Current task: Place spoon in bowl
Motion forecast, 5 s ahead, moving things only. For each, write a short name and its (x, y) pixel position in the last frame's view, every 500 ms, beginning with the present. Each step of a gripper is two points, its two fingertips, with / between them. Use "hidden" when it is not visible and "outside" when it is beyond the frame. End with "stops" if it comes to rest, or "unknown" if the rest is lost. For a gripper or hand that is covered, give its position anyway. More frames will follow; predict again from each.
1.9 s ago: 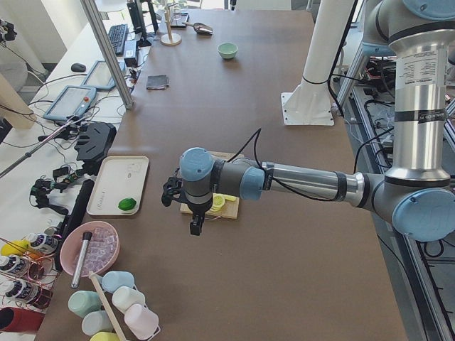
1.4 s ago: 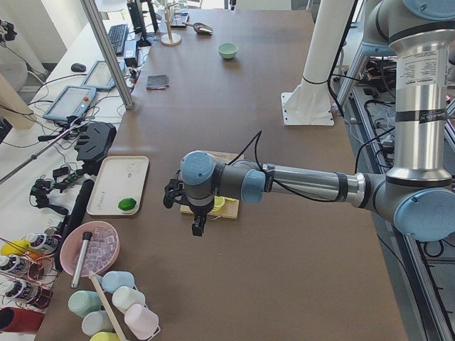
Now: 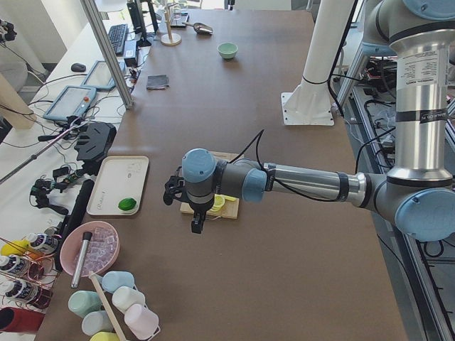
green bowl: (227, 50) (227, 50) (227, 50) (227, 50) (227, 50) (227, 50) (227, 50) (227, 56) (226, 68) (228, 79) (232, 91)
white spoon: hidden hidden hidden hidden hidden (220, 161) (220, 161) (220, 161) (220, 161) (220, 154) (220, 144)
robot's left gripper: (199, 229)/(206, 205) (198, 227)/(205, 203) (196, 216)/(203, 194) (198, 193)/(205, 174) (199, 180)/(205, 163) (199, 177)/(205, 161) (198, 176)/(204, 160) (201, 175)/(206, 159) (210, 165)/(216, 153) (215, 161)/(219, 154) (216, 158)/(216, 157)
robot's right gripper: (232, 12)/(230, 6) (233, 12)/(231, 7) (232, 16)/(229, 11) (228, 25)/(226, 20) (227, 36)/(225, 31) (227, 43)/(224, 39) (228, 47)/(226, 44) (228, 46)/(227, 46) (225, 57)/(225, 57) (230, 78)/(230, 78) (236, 88)/(236, 88)

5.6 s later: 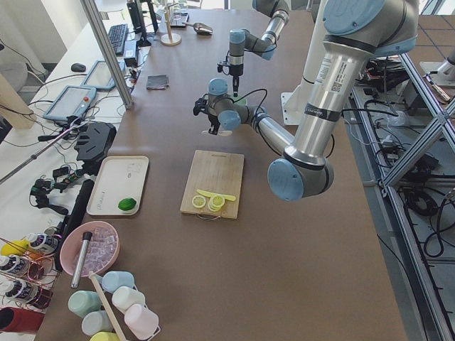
white spoon: (220, 133) (231, 106) (237, 104) (240, 104) stops
robot's left gripper: (215, 134)/(216, 134) (228, 107)/(228, 106) (238, 96)/(239, 95) (227, 99)/(231, 87) (205, 119)/(212, 105) (187, 164)/(197, 148) (199, 220)/(209, 198) (205, 235)/(214, 212) (208, 243)/(216, 219) stops
robot's right gripper: (236, 97)/(236, 97) (229, 91)/(230, 88) (227, 71)/(228, 65) (226, 66)/(227, 61) (221, 52)/(222, 47) (223, 28)/(222, 23) (225, 18)/(223, 13) (225, 17)/(223, 12) stops

